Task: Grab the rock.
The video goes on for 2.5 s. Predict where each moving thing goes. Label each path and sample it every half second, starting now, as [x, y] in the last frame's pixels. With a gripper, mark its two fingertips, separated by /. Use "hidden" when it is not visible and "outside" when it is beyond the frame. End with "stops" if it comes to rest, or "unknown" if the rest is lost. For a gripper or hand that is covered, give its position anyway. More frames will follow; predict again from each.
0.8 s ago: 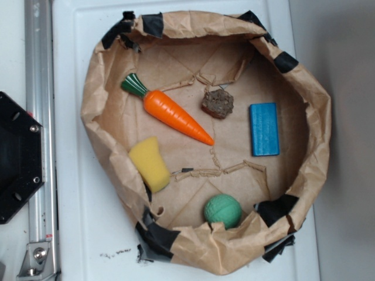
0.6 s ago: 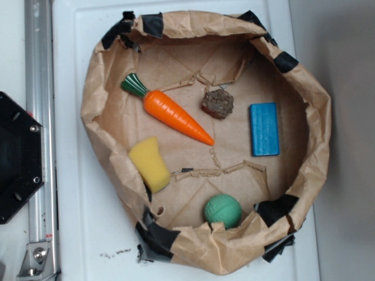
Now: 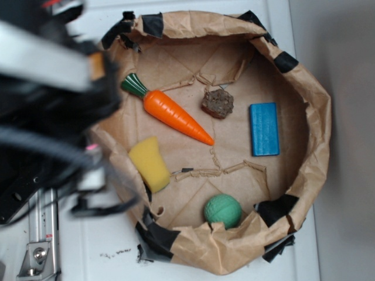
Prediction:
robot's right gripper: [82, 65]/[93, 149] [201, 38]/[211, 95] [212, 50]/[224, 104] [214, 64]/[221, 114] [221, 82]/[223, 120] [221, 94]/[223, 140]

